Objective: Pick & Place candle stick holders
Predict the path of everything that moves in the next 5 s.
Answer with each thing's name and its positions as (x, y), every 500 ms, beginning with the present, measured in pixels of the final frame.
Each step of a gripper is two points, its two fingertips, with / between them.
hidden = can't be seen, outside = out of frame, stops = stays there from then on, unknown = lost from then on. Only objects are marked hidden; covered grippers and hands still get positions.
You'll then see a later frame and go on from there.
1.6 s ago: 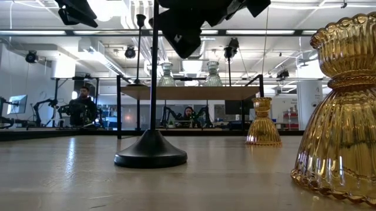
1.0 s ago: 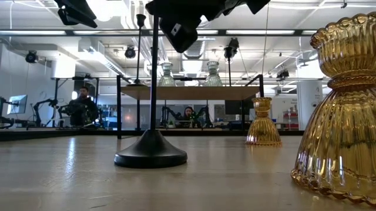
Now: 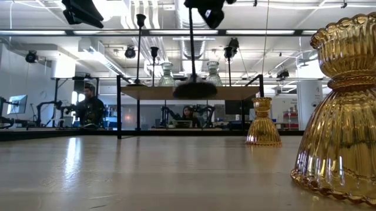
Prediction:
tall black metal candlestick: (192, 41) (210, 42) (229, 42) (237, 45) (240, 47) (242, 50) stops
robot's left gripper: (99, 22)/(100, 15) (104, 5)/outside (88, 3)/outside (90, 8)/(92, 0) stops
robot's right gripper: (187, 2)/(187, 2) outside (231, 20)/(231, 20) (238, 34)/(238, 34) (237, 42)/(237, 42) (238, 39)/(238, 39) (239, 39)/(239, 40) (239, 39)/(241, 41) (240, 37)/(244, 43) (264, 25)/(267, 33) outside/(296, 7)

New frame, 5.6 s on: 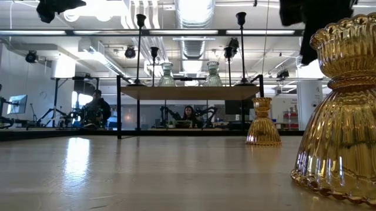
amber ribbed glass candle holder: (263, 123) (263, 123) (263, 123) (263, 123) (263, 123) (263, 123) (262, 123) (261, 123) (257, 115) (251, 97) (233, 46)
robot's right gripper: (302, 56)/(303, 63) (287, 99)/(290, 103) (272, 93)/(277, 99) (268, 90)/(275, 96) (263, 94)/(270, 99) (257, 88)/(264, 93) (259, 95)/(265, 99) (253, 91)/(259, 96) (259, 105)/(263, 108) (261, 101)/(261, 102) (240, 30)/(240, 31)

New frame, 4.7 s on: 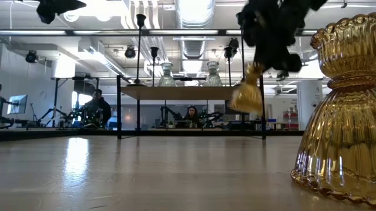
amber ribbed glass candle holder: (249, 89) (231, 30) (237, 27) (236, 31) (224, 26) (208, 19) (194, 20) (192, 19) stops
robot's left gripper: (90, 7)/outside (98, 10)/outside outside outside outside (148, 3)/outside (183, 16)/(187, 9) (193, 11)/(196, 3) (194, 15)/(197, 7) (195, 13)/(198, 6) (195, 15)/(197, 10)
robot's right gripper: (253, 76)/(253, 76) (236, 14)/(236, 14) (245, 16)/(245, 16) (242, 21)/(242, 22) (231, 10)/(231, 10) (213, 4)/(213, 4) (202, 7)/(202, 7) (198, 6)/(198, 6) (198, 5)/(198, 6) (197, 4)/(197, 4) (196, 1)/(198, 8)

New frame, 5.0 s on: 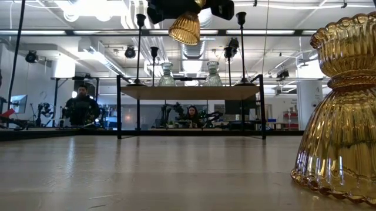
amber ribbed glass candle holder: (189, 20) (190, 31) (190, 43) (191, 55) (196, 67) (199, 69) (195, 74) stops
robot's left gripper: (195, 15)/(197, 10) (190, 19)/(194, 15) (186, 19)/(192, 16) (189, 46)/(195, 45) (191, 57)/(198, 56) (195, 57)/(202, 57) (188, 64)/(196, 64) (185, 67)/(192, 67) (185, 68)/(193, 68) (185, 68)/(193, 68) (186, 69)/(196, 69)
robot's right gripper: (196, 1)/(198, 8) (214, 11)/(220, 23) (261, 7)/(269, 14) (296, 27)/(307, 31) (304, 35)/(316, 37) (314, 39)/(325, 38) (312, 39)/(322, 38) stops

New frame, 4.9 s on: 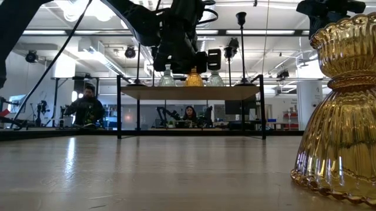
robot's left gripper: (187, 69)/(195, 69) (184, 69)/(197, 70) (182, 63)/(196, 63) (185, 62)/(198, 61) (182, 51)/(195, 51) (189, 28)/(202, 29) (197, 12)/(197, 12) (189, 52)/(189, 52) (193, 66)/(193, 66) (194, 68)/(194, 68) (192, 70)/(192, 70)
robot's right gripper: (311, 40)/(321, 39) (311, 40)/(321, 39) (311, 40)/(321, 39) (311, 40)/(321, 39) (311, 40)/(320, 39) (311, 40)/(320, 39) (306, 44)/(314, 42) (310, 51)/(318, 49) stops

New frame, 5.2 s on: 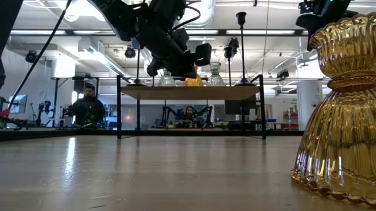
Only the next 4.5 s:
robot's left gripper: (192, 71)/(192, 71) (190, 71)/(190, 71) (195, 67)/(195, 67) (201, 21)/(201, 21) outside outside outside (75, 13)/(75, 13) (90, 32)/(87, 29) (97, 46)/(88, 40)
robot's right gripper: (309, 51)/(318, 48) (309, 51)/(317, 48) (308, 50)/(317, 48) (305, 45)/(309, 51) outside/(288, 9) outside outside outside outside/(354, 2) outside/(333, 13)

